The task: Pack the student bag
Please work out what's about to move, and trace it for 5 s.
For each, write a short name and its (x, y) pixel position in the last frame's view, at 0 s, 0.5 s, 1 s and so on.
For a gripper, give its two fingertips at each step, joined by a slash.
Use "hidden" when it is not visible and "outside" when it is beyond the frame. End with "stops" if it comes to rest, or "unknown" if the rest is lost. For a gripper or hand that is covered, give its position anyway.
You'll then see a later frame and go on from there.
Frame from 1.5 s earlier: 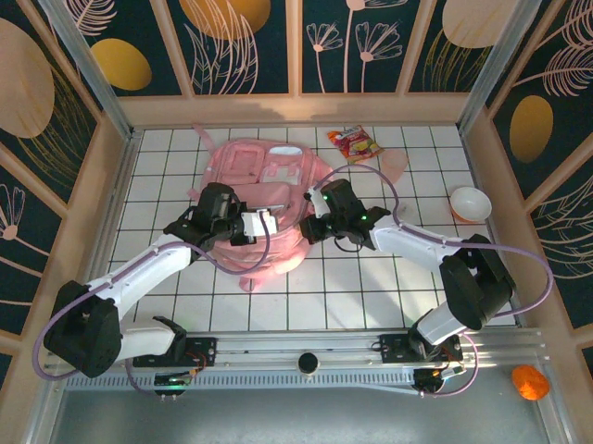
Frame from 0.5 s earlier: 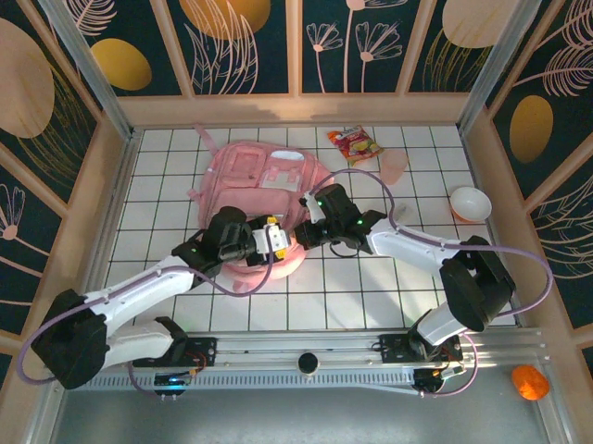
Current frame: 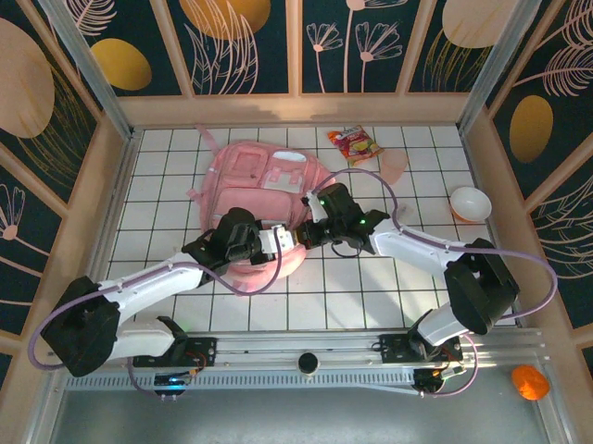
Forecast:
robot's left gripper: (282, 235)/(282, 236) (276, 240)/(276, 241) (275, 242)/(275, 242) (274, 243)/(274, 244) (277, 245)/(277, 245) (284, 239)/(286, 245) (251, 206)/(266, 235) (257, 218)/(263, 243) (257, 228)/(257, 229) stops
robot's right gripper: (298, 235)/(298, 235) (314, 221)/(314, 221) (316, 216)/(316, 216) (328, 201)/(340, 205) (299, 220)/(306, 225) (296, 211)/(301, 214) (309, 202)/(320, 202) (310, 211)/(321, 208) (305, 211)/(315, 207) (293, 208)/(301, 204) (284, 213)/(292, 207)

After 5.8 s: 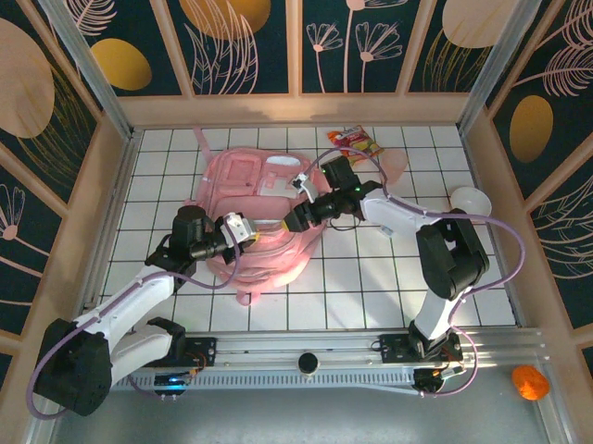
robot's left gripper: (257, 231)/(258, 232) (257, 226)/(257, 226) (257, 222)/(257, 222) (258, 219)/(258, 219) (259, 216)/(259, 217) (266, 218)/(266, 218) (246, 198)/(260, 223) (256, 211)/(260, 222) (271, 231)/(272, 231) (262, 206)/(277, 230) (259, 215)/(265, 227)
robot's right gripper: (282, 226)/(289, 220) (282, 225)/(289, 219) (282, 228)/(289, 221) (283, 226)/(287, 223) (286, 224)/(286, 224) (280, 234)/(280, 234) (288, 234)/(288, 234) (296, 230)/(296, 230) (298, 217)/(298, 217) (302, 225)/(302, 225) (303, 225)/(303, 225)

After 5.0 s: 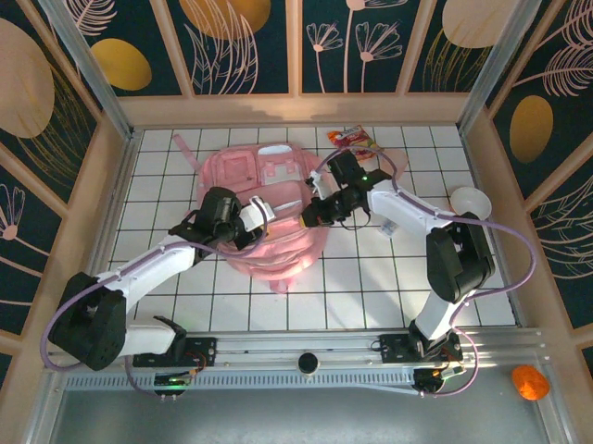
robot's left gripper: (259, 215)/(265, 227) (268, 223)/(269, 223) (273, 225)/(273, 225) (271, 221)/(271, 222) (269, 214)/(269, 214) (270, 214)/(270, 214) (268, 217)/(268, 217) (270, 221)/(270, 221) (262, 218)/(262, 218) (238, 207)/(255, 216) (246, 235)/(259, 230)
robot's right gripper: (303, 225)/(303, 225) (307, 210)/(307, 210) (309, 214)/(310, 214) (308, 211)/(308, 211) (292, 218)/(292, 218) (279, 224)/(287, 225) (294, 200)/(303, 206) (291, 195)/(299, 203) (295, 204)/(295, 204) (289, 201)/(290, 202) (284, 199)/(285, 199)

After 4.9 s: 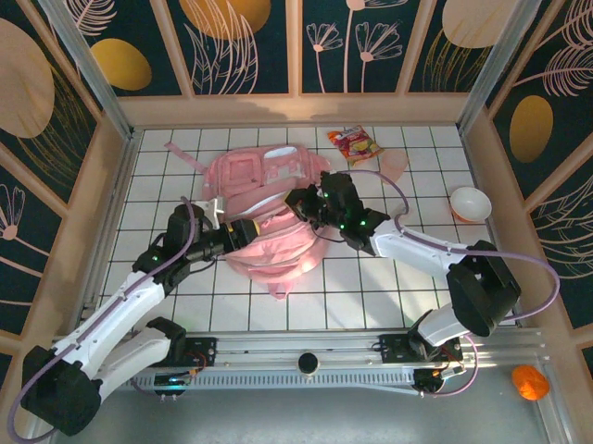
pink backpack: (269, 212) (267, 211) (266, 210) (265, 210) (273, 210) (286, 210) (288, 211) (286, 210) (282, 216) stops
robot's left gripper: (244, 232)/(257, 227) (252, 222)/(268, 220) (267, 222)/(278, 223) (268, 221)/(271, 221) (249, 221)/(250, 221) (236, 221)/(236, 221) (241, 223)/(242, 223) (226, 217)/(227, 217) (229, 229)/(229, 229) (220, 219)/(238, 223) (242, 210)/(257, 242)
robot's right gripper: (285, 199)/(285, 200) (283, 200)/(283, 200) (282, 199)/(282, 199) (281, 199)/(282, 199) (291, 201)/(291, 201) (313, 202)/(314, 202) (329, 184)/(341, 182) (367, 191)/(380, 195) (390, 217)/(403, 227) (391, 219)/(400, 226) (392, 216)/(401, 222)

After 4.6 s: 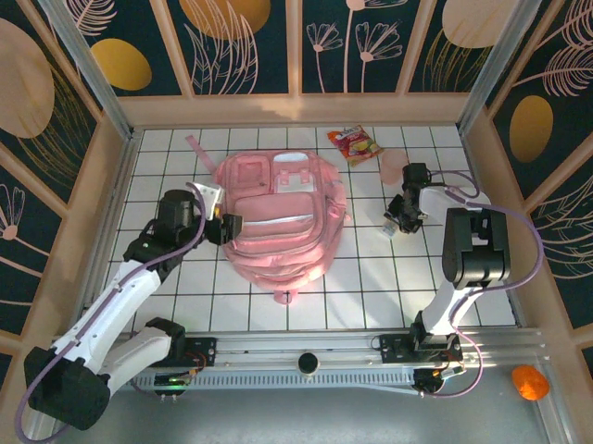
pink backpack: (282, 218) (282, 218) (282, 218) (283, 215) (284, 214) (285, 212) (281, 208) stops
small clear plastic case: (395, 220) (395, 220) (381, 212) (348, 185) (319, 200) (294, 211) (292, 202) (292, 199) (296, 197) (296, 197) hidden
robot's left gripper: (219, 211)/(239, 218) (245, 210)/(259, 243) (255, 213)/(261, 226) (263, 200)/(263, 200) (271, 196)/(272, 196) (273, 197)/(273, 197) (273, 196)/(273, 196) (269, 193)/(270, 193) (270, 192)/(270, 192) (270, 194)/(270, 195) (257, 188)/(273, 209)
robot's right gripper: (391, 219)/(400, 226) (391, 217)/(399, 224) (375, 212)/(384, 217) (343, 190)/(353, 189) (302, 215)/(307, 203) (301, 217)/(303, 205) (301, 209)/(302, 197) (301, 207)/(302, 191) (300, 206)/(304, 189) (314, 202)/(323, 199) (310, 201)/(320, 200)

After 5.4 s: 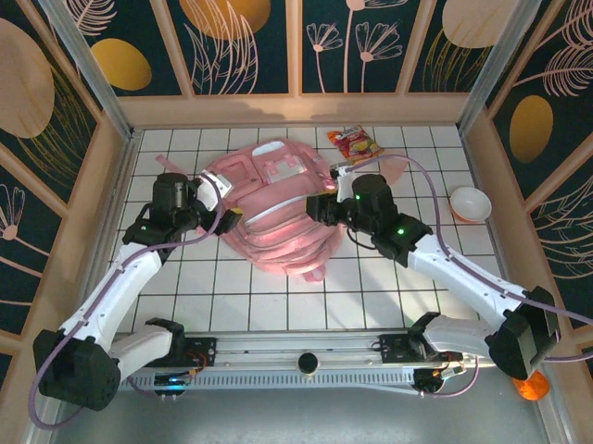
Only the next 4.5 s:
pink backpack: (276, 207) (276, 207) (275, 209) (275, 211) (277, 212) (281, 215) (281, 219) (283, 218) (291, 211) (293, 210)
robot's left gripper: (215, 189)/(238, 210) (222, 200)/(226, 225) (240, 204)/(238, 227) (252, 223)/(251, 224) (260, 231)/(260, 231) (271, 235)/(271, 235) (271, 240)/(271, 240) (272, 241)/(272, 241) (276, 224)/(276, 224) (278, 224)/(278, 224)
robot's right gripper: (306, 200)/(317, 197) (306, 217)/(315, 219) (312, 235)/(320, 241) (327, 241)/(333, 248) (334, 202)/(339, 208) (323, 203)/(332, 206) (313, 214)/(323, 216) (310, 220)/(323, 221) (297, 236)/(309, 237) (279, 243)/(292, 244)

